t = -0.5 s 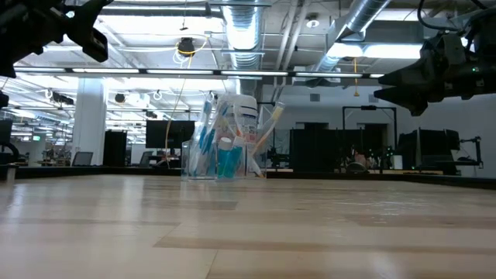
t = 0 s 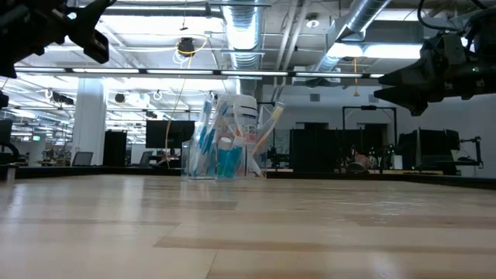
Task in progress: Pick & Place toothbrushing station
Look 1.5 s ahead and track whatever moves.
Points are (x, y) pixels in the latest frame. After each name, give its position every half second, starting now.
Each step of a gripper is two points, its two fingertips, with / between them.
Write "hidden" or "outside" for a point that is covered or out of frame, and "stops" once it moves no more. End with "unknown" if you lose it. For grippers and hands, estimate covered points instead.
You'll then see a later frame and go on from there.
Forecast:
robot's left gripper: outside (118, 14)/outside (127, 36)/(113, 20) (130, 49)/(117, 34)

